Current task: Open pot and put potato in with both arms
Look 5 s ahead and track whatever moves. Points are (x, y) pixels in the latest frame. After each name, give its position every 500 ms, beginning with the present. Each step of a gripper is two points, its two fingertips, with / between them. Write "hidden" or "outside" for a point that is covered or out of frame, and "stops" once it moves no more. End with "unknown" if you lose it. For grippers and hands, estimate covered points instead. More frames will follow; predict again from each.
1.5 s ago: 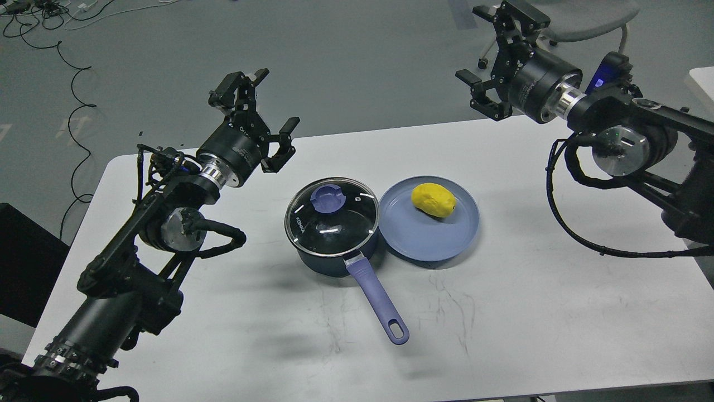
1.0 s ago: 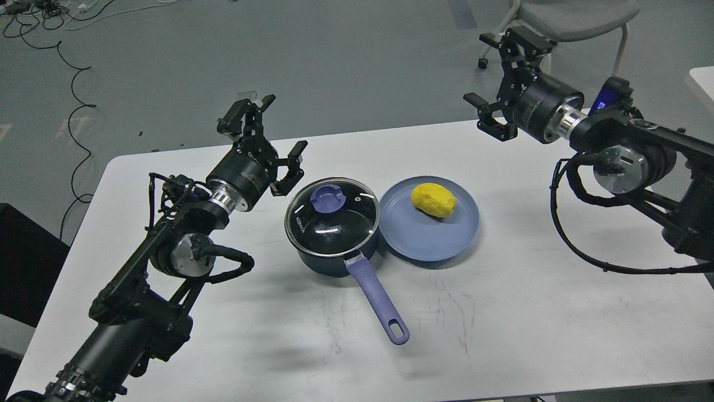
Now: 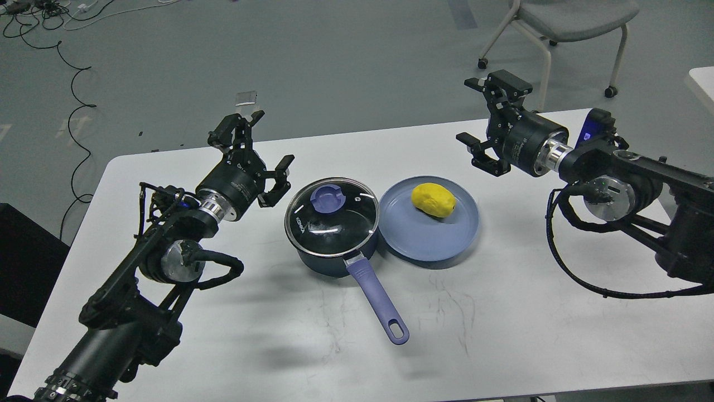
robot's left gripper: (259, 110)/(289, 149) (255, 103)/(284, 143) (288, 85)/(282, 118) (353, 149)/(319, 138) (369, 182)/(333, 153) (367, 197)/(331, 171) (359, 202)/(324, 176) (365, 218)/(332, 189) (363, 208)/(330, 179) (354, 203)/(320, 175) (368, 230)/(339, 196)
robot's right gripper: (465, 82)/(456, 132) (473, 92)/(463, 141) (487, 83)/(475, 133) (523, 69)/(505, 119) (530, 72)/(511, 121) (534, 66)/(514, 116) (537, 67)/(517, 116) (541, 73)/(522, 122) (543, 73)/(523, 122) (543, 73)/(524, 121) (548, 76)/(529, 124)

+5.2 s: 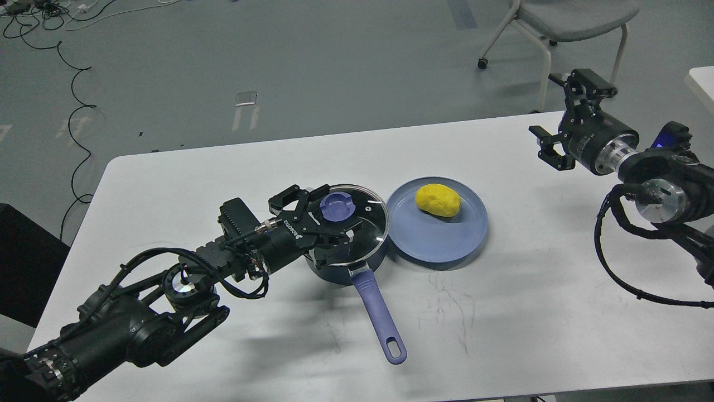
glass lid with blue knob: (343, 223) (342, 221) (341, 219) (339, 208) (314, 196) (267, 192) (239, 217) (226, 242) (224, 256) stops
robot's left gripper: (366, 228)/(337, 195) (360, 210)/(341, 191) (359, 207)/(342, 190) (359, 195)/(342, 178) (335, 184)/(317, 166) (284, 177)/(266, 161) (251, 201)/(233, 188) (235, 229)/(216, 217) (240, 245)/(215, 232) (238, 240)/(204, 226) (212, 151)/(178, 153)
robot's right gripper: (549, 76)/(529, 124) (552, 79)/(532, 127) (557, 81)/(537, 128) (562, 84)/(543, 131) (559, 84)/(540, 131) (558, 83)/(538, 130) (554, 83)/(535, 130) (554, 83)/(534, 130) (555, 81)/(536, 128) (555, 82)/(536, 129) (542, 57)/(528, 106)

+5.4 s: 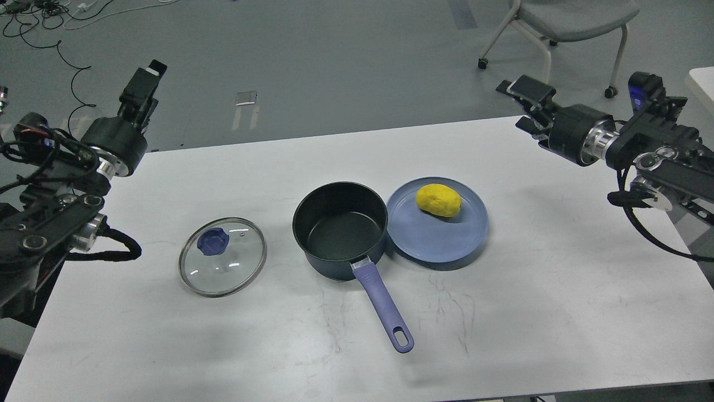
yellow potato: (438, 200) (438, 200) (438, 200) (438, 200) (438, 200) (438, 200) (423, 190) (379, 166) (349, 167) (353, 177) (341, 181)
robot's left gripper: (164, 52)/(163, 88) outside/(231, 17) (224, 5)/(241, 61) (216, 30)/(235, 82) (215, 42)/(233, 92) (213, 54)/(231, 102) (210, 61)/(228, 109) (209, 60)/(227, 108) (203, 58)/(223, 106) (196, 58)/(215, 105) (195, 58)/(214, 105)
robot's right gripper: (488, 102)/(511, 129) (453, 177)/(487, 166) (445, 195)/(475, 173) (432, 206)/(461, 182) (429, 216)/(456, 189) (426, 215)/(449, 192) (424, 209)/(439, 194) (364, 169)/(379, 151) (347, 188)/(361, 168) (347, 186)/(361, 166) (333, 195)/(346, 175)

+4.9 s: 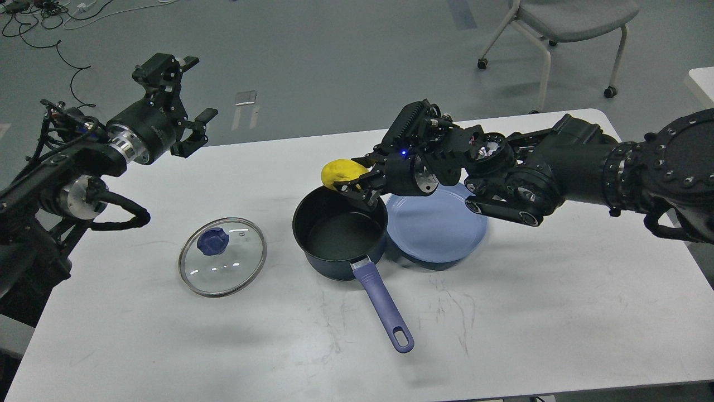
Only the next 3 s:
yellow potato: (345, 175) (331, 194) (341, 231) (337, 250) stops
robot's left gripper: (195, 57)/(214, 105) (196, 60)/(215, 107) (196, 63)/(215, 110) (192, 62)/(211, 109) (181, 50)/(205, 98) (176, 42)/(213, 88) (195, 106)/(232, 143)
robot's right gripper: (339, 191)/(353, 172) (326, 211)/(341, 191) (326, 220)/(354, 193) (266, 135)/(305, 130) (397, 6)/(407, 51) outside/(487, 46) (520, 12)/(495, 67)

